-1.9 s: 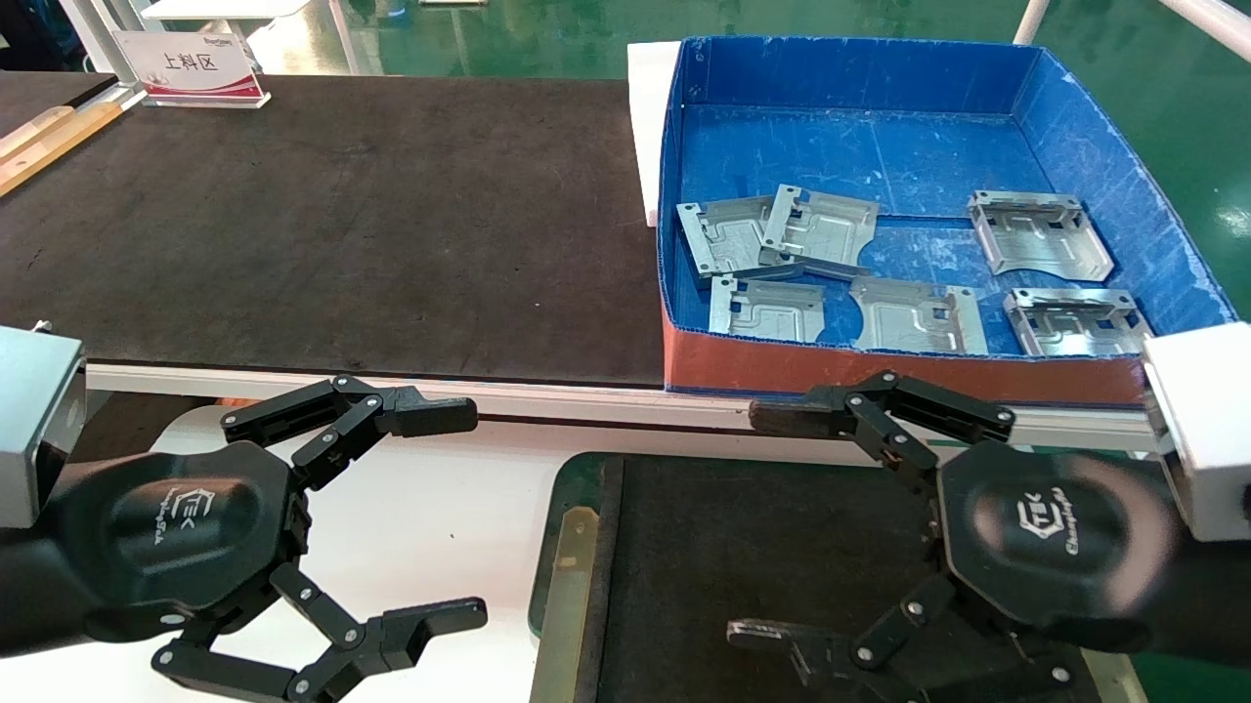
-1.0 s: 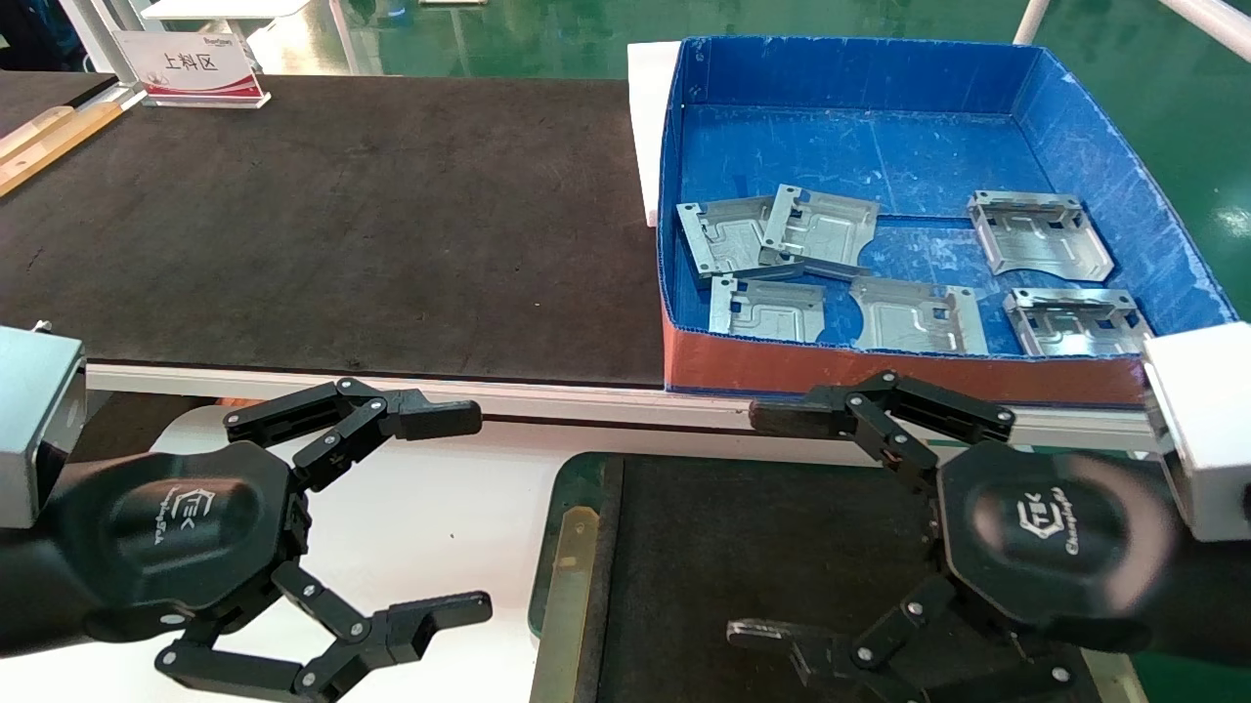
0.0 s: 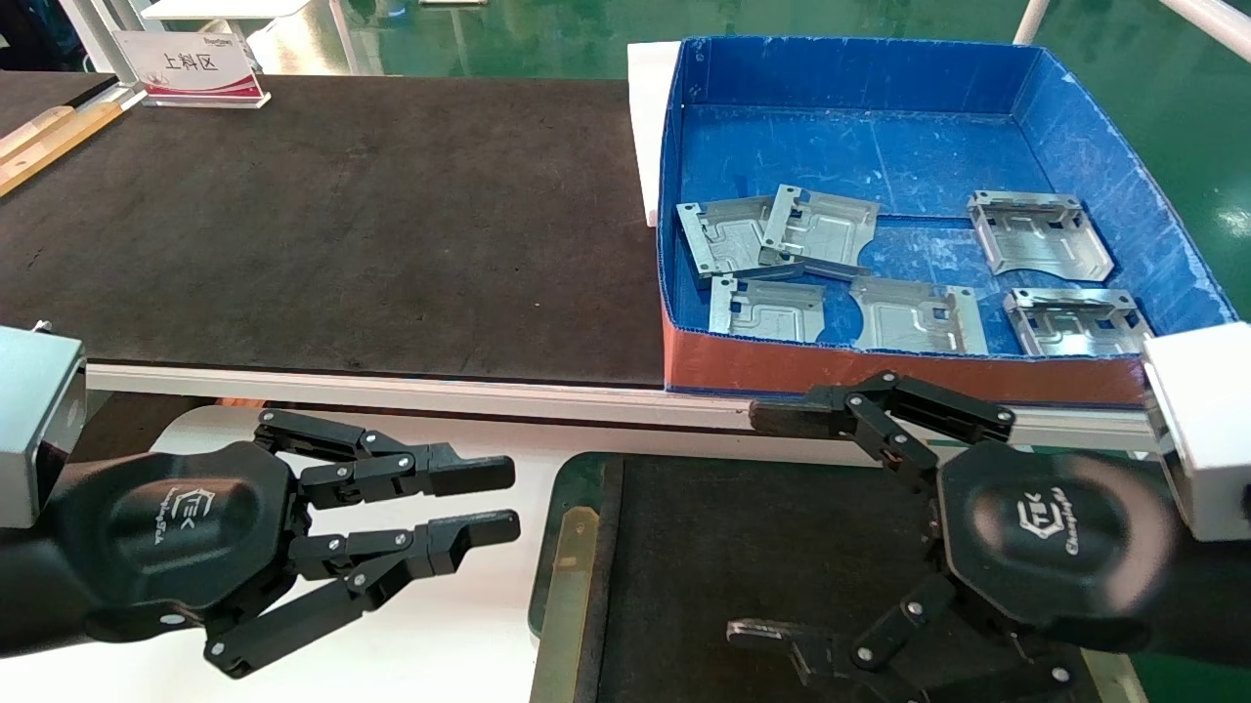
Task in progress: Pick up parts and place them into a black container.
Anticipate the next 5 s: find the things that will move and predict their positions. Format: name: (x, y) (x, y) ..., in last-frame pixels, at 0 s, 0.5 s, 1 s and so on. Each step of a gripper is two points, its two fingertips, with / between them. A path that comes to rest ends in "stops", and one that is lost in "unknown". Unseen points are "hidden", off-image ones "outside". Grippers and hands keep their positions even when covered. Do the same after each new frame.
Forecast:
robot's left gripper: (473, 522)/(470, 464) (476, 499)/(475, 485) (476, 496)/(475, 488) (476, 496)/(475, 488) (475, 511)/(473, 474) (466, 546)/(461, 446) (450, 575)/(445, 425) stops
robot's right gripper: (765, 618)/(773, 450) (768, 568)/(781, 412) (780, 291)/(822, 201) (850, 163)/(907, 124) (901, 165)/(963, 145) (919, 182)/(982, 170) (931, 199)/(995, 196) (935, 216)/(999, 215) (940, 225)/(999, 223) (944, 234)/(983, 232) (953, 233)/(967, 232)

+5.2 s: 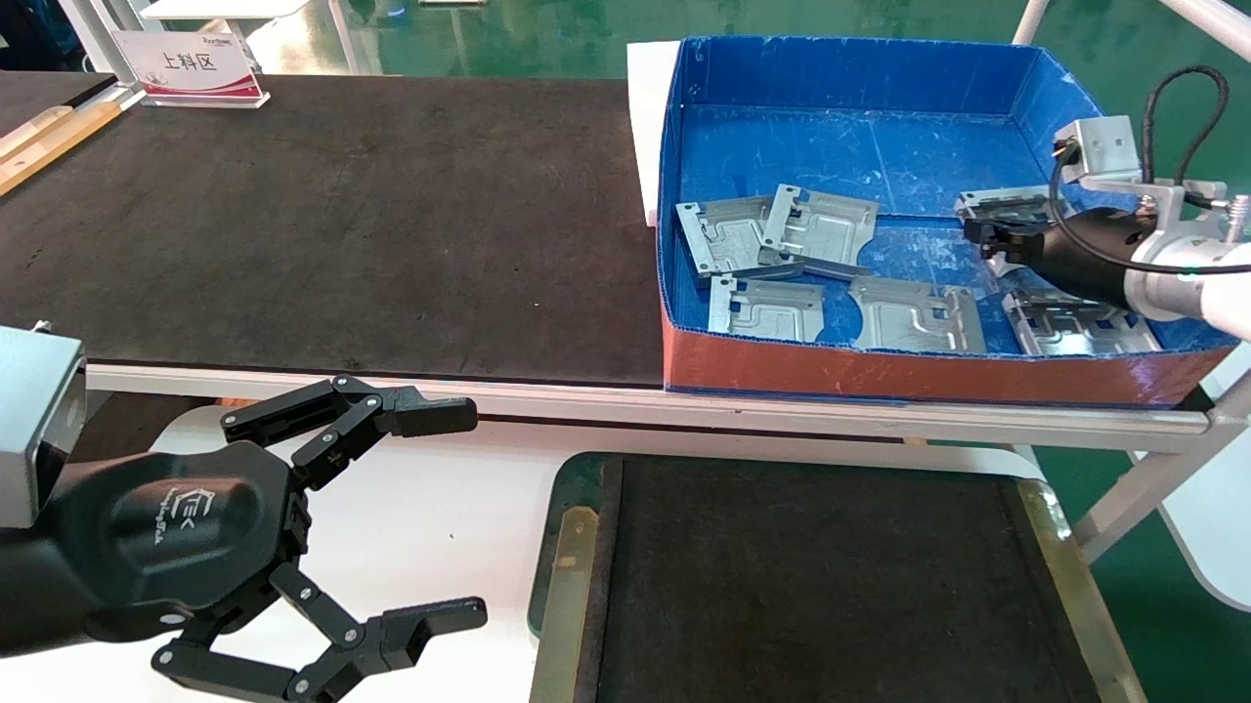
stamped metal plate: (1030, 230) (1020, 195) (973, 135) (858, 242) (749, 453) (717, 598) (708, 602) (698, 581) (688, 553) (678, 525) (674, 521)
robot's right gripper: (956, 229)/(964, 228) (955, 196)/(958, 195) (921, 154)/(924, 153) (843, 255)/(845, 251) (737, 491)/(739, 486) (698, 640)/(699, 635) (690, 666)/(691, 662) (677, 631)/(678, 627) (658, 607)/(659, 602) (656, 581)/(656, 577) (652, 568)/(652, 561)

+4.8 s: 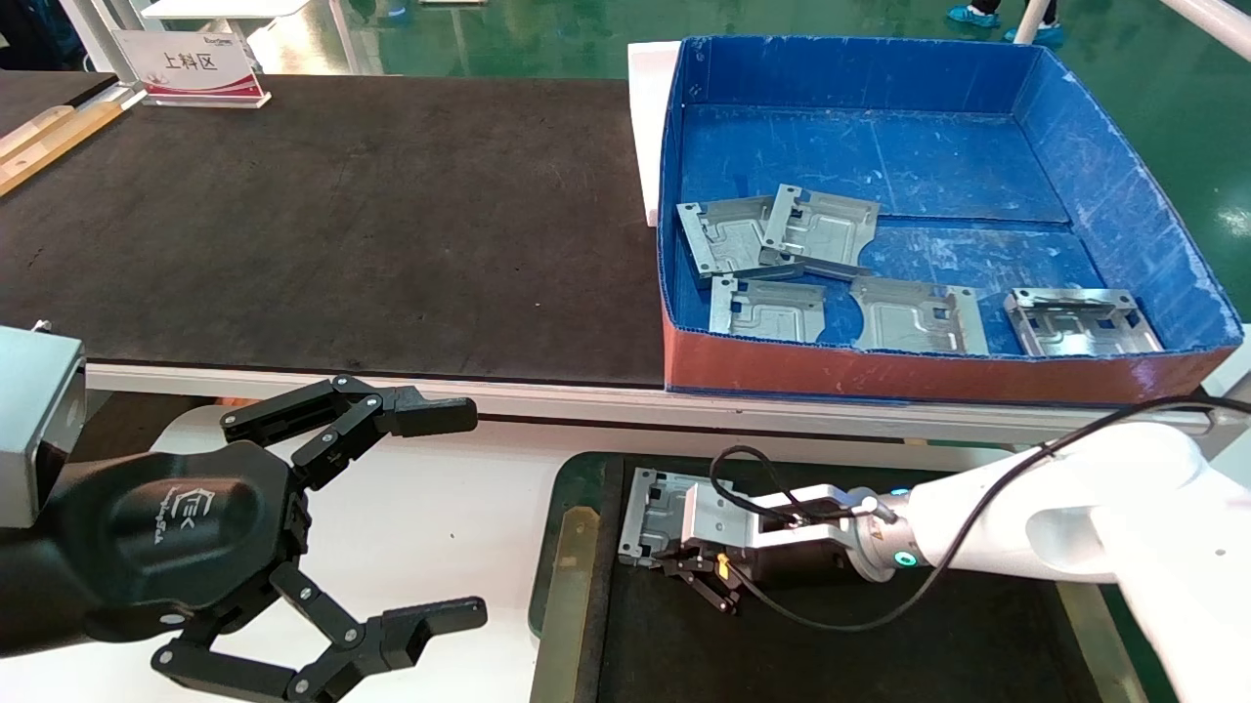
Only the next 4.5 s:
robot's right gripper: (656, 569)/(656, 565) (634, 578)/(635, 560) (600, 547)/(602, 488) (577, 393)/(590, 292) (602, 325)/(624, 205) (635, 359)/(658, 239) (681, 412)/(703, 286) (724, 487)/(742, 348) (758, 591)/(768, 429) (768, 633)/(775, 460)

